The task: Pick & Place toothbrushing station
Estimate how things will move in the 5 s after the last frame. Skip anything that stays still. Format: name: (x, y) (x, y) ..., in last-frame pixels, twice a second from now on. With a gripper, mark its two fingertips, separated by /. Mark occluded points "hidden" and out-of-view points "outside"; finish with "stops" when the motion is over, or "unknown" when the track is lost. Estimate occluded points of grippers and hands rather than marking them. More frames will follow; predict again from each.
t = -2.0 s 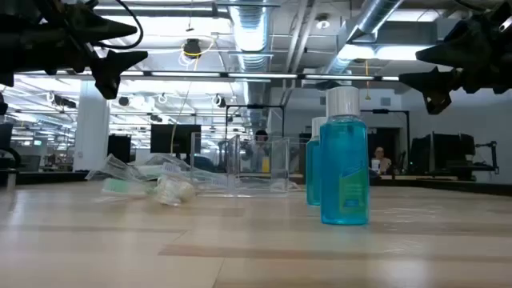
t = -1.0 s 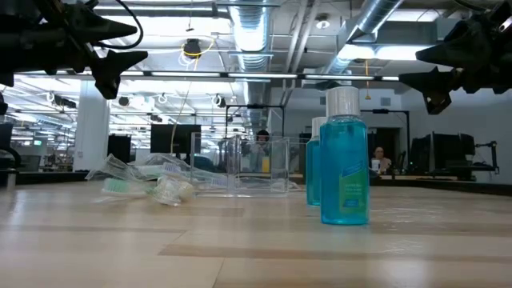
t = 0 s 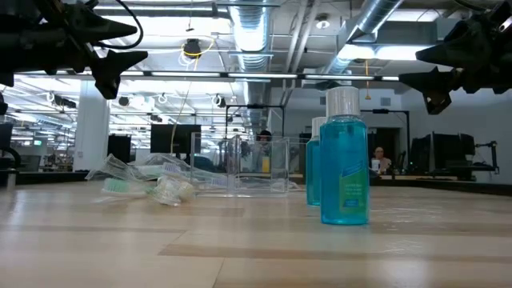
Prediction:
robot's left gripper: (148, 55)/(138, 33) (150, 51)/(141, 28) (146, 30)/(140, 7) (130, 1)/outside outside outside outside (206, 35)/(204, 28) (180, 74)/(180, 70) (161, 108)/(162, 106) (142, 106)/(144, 103)
robot's right gripper: (413, 59)/(398, 79) (413, 59)/(398, 79) (412, 33)/(397, 56) outside outside outside outside outside (353, 20)/(350, 40) (327, 30)/(330, 51) (309, 62)/(316, 78)

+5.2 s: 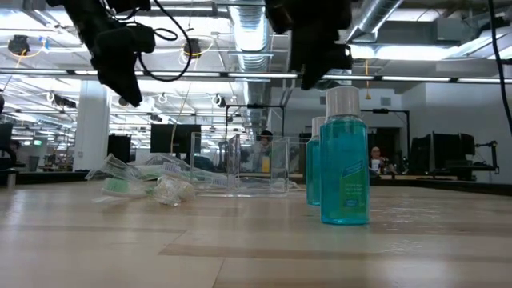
blue mouthwash bottle: (322, 162) (322, 162) (322, 162) (322, 162) (322, 162) (322, 162) (322, 162) (322, 162) (322, 162) (310, 145) (286, 104)
robot's right gripper: (298, 73)/(307, 90) (303, 91)/(313, 107) (325, 113)/(332, 127) (325, 121)/(331, 133) (319, 121)/(325, 133) (318, 121)/(325, 133) (318, 121)/(325, 133) (318, 123)/(324, 133) (324, 125)/(328, 133) (324, 127)/(326, 131) (287, 51)/(291, 59)

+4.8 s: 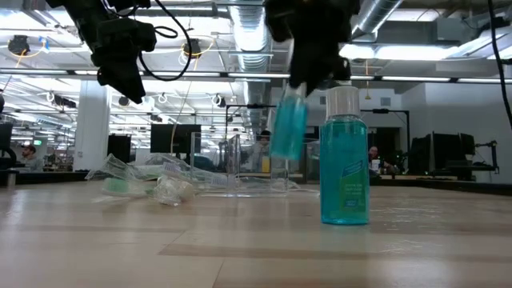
blue mouthwash bottle: (290, 121) (279, 78) (277, 120) (279, 127) (284, 130) (290, 133) (293, 159) stops
clear plastic organizer: (258, 165) (258, 165) (260, 165) (272, 165) (279, 166) (286, 166) (294, 166) stops
robot's left gripper: (141, 103)/(143, 97) (146, 104)/(149, 98) (154, 108)/(157, 103) (164, 111)/(168, 106) (168, 109)/(173, 103) (169, 108)/(174, 102) stops
robot's right gripper: (296, 88)/(300, 94) (288, 54)/(291, 61) (284, 95)/(287, 100) (285, 100)/(288, 105) (289, 106)/(291, 110) (294, 110)/(297, 113) (293, 134)/(296, 136) (293, 135)/(296, 137) (293, 136)/(296, 138) (290, 134)/(300, 139) (287, 130)/(297, 136)

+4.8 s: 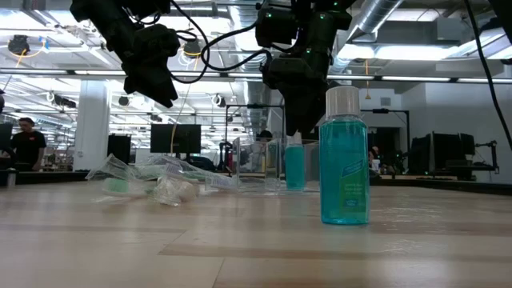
robot's left gripper: (172, 107)/(176, 100) (172, 106)/(176, 100) (188, 78)/(191, 67) outside outside (254, 22)/outside (314, 45)/(329, 18) (318, 61)/(332, 34) (328, 89)/(344, 63) (332, 83)/(347, 53) (332, 95)/(349, 64)
robot's right gripper: (290, 134)/(300, 139) (286, 111)/(295, 118) outside/(290, 3) outside outside outside outside outside stops

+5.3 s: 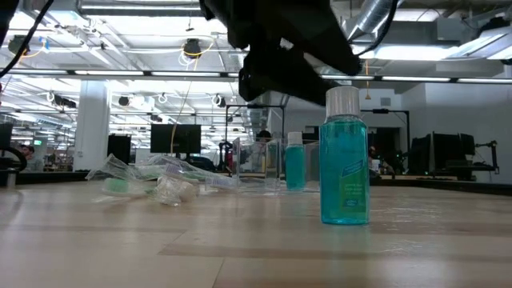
blue mouthwash bottle: (344, 158) (344, 158) (347, 155) (355, 149) (416, 203) (412, 202) (412, 202) (412, 202) (411, 202) (405, 202) (399, 202)
robot's left gripper: (337, 105)/(355, 75) (342, 118)/(362, 90) (339, 125)/(358, 100) (350, 138)/(364, 123) (363, 121)/(373, 108) (363, 105)/(382, 78) (306, 80)/(316, 62) (240, 53)/(244, 42) (220, 95)/(223, 85) (223, 105)/(228, 93) (227, 95)/(232, 83)
robot's right gripper: outside outside outside outside outside outside outside (467, 98)/(445, 118) (464, 140)/(438, 158) (478, 175)/(449, 194) (461, 209)/(433, 223)

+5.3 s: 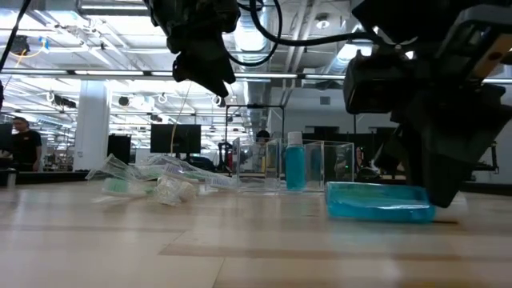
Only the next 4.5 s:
blue mouthwash bottle: (395, 202) (360, 108) hidden hidden hidden hidden hidden hidden hidden hidden
robot's left gripper: (227, 95)/(232, 83) (241, 79)/(246, 62) (265, 11)/outside outside outside outside outside outside outside outside
robot's right gripper: (433, 208)/(424, 214) (377, 107)/(373, 118) (340, 27)/(338, 38) outside outside outside outside outside outside outside

